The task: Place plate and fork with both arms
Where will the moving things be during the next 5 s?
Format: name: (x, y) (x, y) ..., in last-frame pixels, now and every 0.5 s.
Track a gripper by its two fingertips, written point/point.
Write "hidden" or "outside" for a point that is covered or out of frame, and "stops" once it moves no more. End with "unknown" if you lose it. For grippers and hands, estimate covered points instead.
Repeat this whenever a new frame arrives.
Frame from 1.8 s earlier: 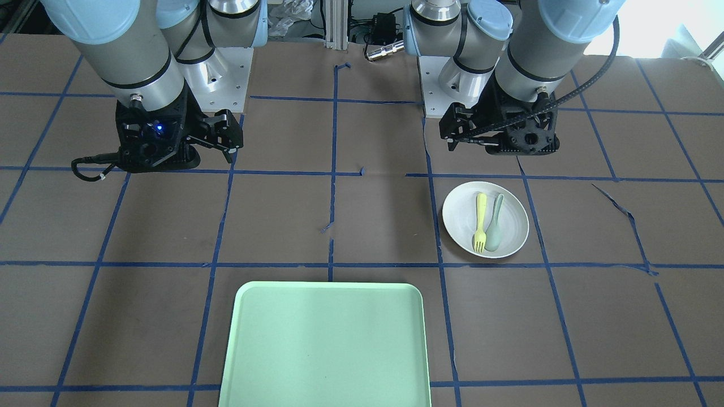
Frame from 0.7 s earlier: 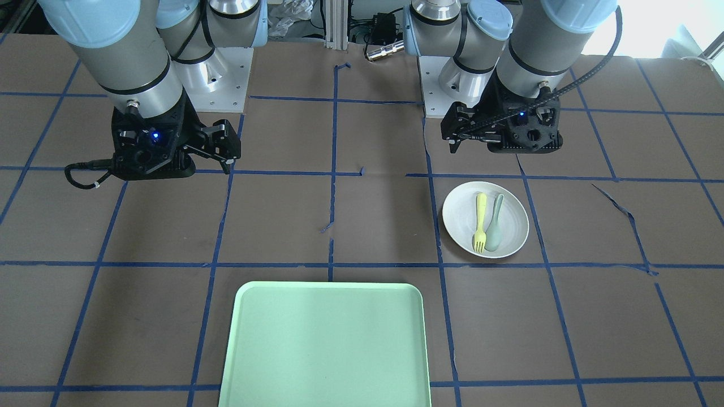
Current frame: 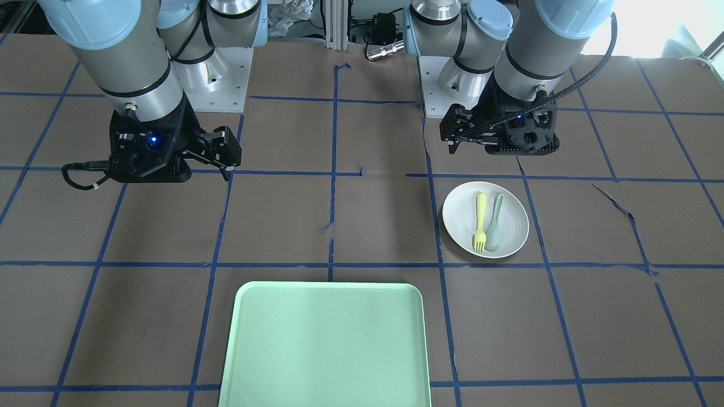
robot's left gripper: (502, 150)/(452, 151) (502, 150)/(452, 150) (500, 153)/(450, 153) (501, 155)/(452, 156) (501, 157)/(451, 158) (500, 160)/(451, 160) (499, 161)/(450, 162) (499, 161)/(451, 161) (543, 187)/(497, 187) (572, 202)/(530, 204) (567, 205)/(530, 207)
robot's right gripper: (227, 177)/(170, 178) (230, 177)/(174, 178) (231, 178)/(175, 180) (231, 182)/(175, 183) (231, 183)/(176, 184) (233, 183)/(178, 184) (234, 186)/(180, 187) (235, 186)/(181, 187) (236, 189)/(182, 190) (236, 194)/(182, 195) (237, 196)/(184, 197)

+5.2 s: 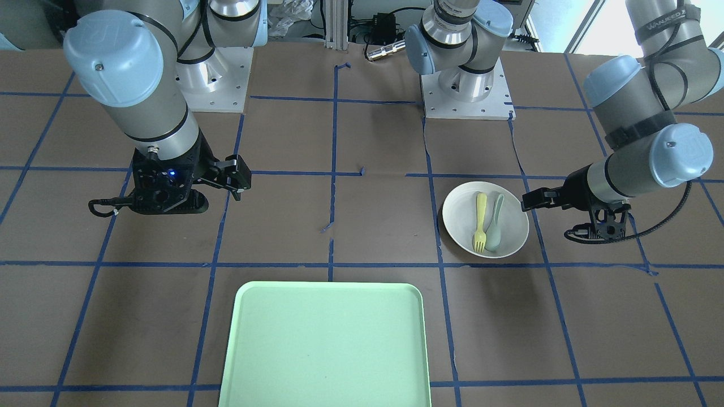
white round plate: (485, 219) (485, 219) (485, 219) (486, 221) (489, 225) (491, 229) (492, 233) (477, 242) (455, 261) (420, 303) (384, 344)
yellow plastic fork: (480, 223) (480, 223) (480, 223) (481, 225) (484, 228) (486, 232) (486, 236) (470, 246) (448, 266) (413, 307) (378, 348)
pale green spoon: (494, 223) (494, 223) (494, 223) (496, 225) (499, 228) (502, 232) (503, 236) (486, 243) (464, 260) (429, 299) (394, 337)
robot's left gripper: (560, 205)/(523, 207) (554, 214)/(520, 213) (541, 218)/(515, 212) (535, 220)/(512, 215) (523, 220)/(520, 219) (531, 230)/(530, 229) (535, 232)/(534, 232) (524, 235)/(522, 235) (504, 249)/(503, 249) (476, 281)/(475, 281) (429, 319)/(428, 319)

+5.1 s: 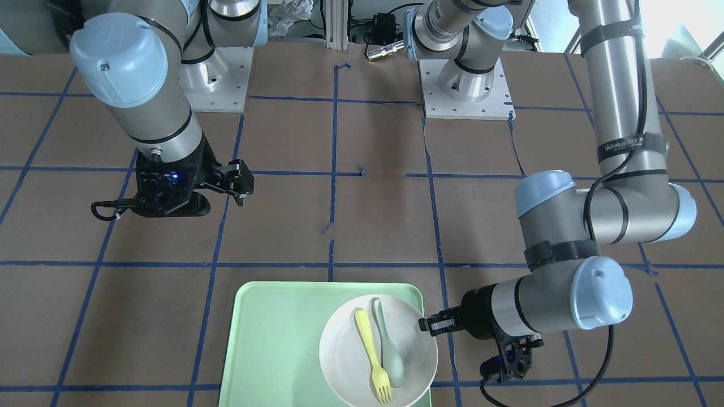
white round plate: (378, 352) (348, 364) (339, 361) (333, 356) stops
yellow plastic fork: (372, 355) (342, 368) (334, 365) (328, 360) stops
pale green spoon: (388, 344) (357, 356) (349, 353) (344, 349) stops
robot's left gripper: (423, 325)/(421, 325) (391, 338)/(390, 339) (377, 333)/(376, 333) (373, 328)/(371, 328) (379, 324)/(368, 328) (458, 312)/(416, 323) (513, 288)/(469, 296) (511, 271)/(469, 279) stops
robot's right gripper: (239, 202)/(187, 204) (241, 203)/(188, 205) (241, 203)/(188, 205) (240, 204)/(187, 205) (240, 207)/(187, 208) (247, 260)/(193, 263) (282, 314)/(234, 321) (299, 338)/(268, 344) (308, 348)/(287, 352) (320, 346)/(302, 351) (324, 344)/(305, 349)

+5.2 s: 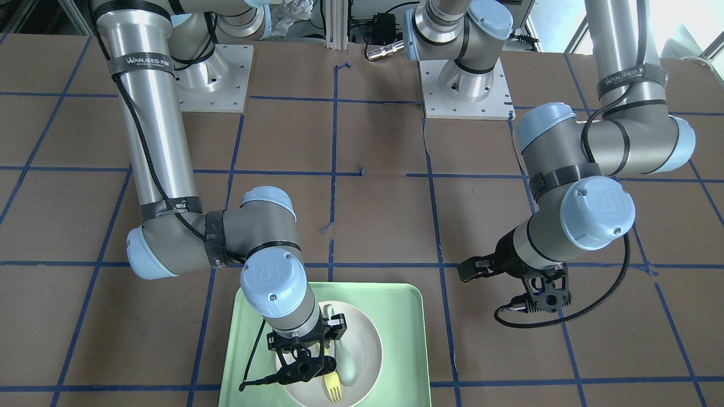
yellow plastic fork: (325, 357) (322, 359) (320, 360) (315, 363) (299, 367) (259, 367) (261, 362) stops
robot's left gripper: (506, 269)/(465, 277) (506, 277)/(465, 285) (506, 278)/(465, 286) (505, 278)/(465, 286) (507, 278)/(466, 286) (507, 278)/(466, 286) (504, 273)/(463, 281) (515, 277)/(473, 285) (540, 271)/(492, 279) (548, 220)/(499, 229) (525, 184)/(473, 190)
robot's right gripper: (325, 343)/(306, 348) (325, 343)/(305, 348) (319, 344)/(310, 346) (319, 344)/(309, 346) (302, 345)/(292, 346) (257, 345)/(247, 346) (258, 342)/(248, 342) (272, 338)/(248, 338) (254, 313)/(204, 315) (233, 225)/(178, 228) (233, 185)/(175, 189)

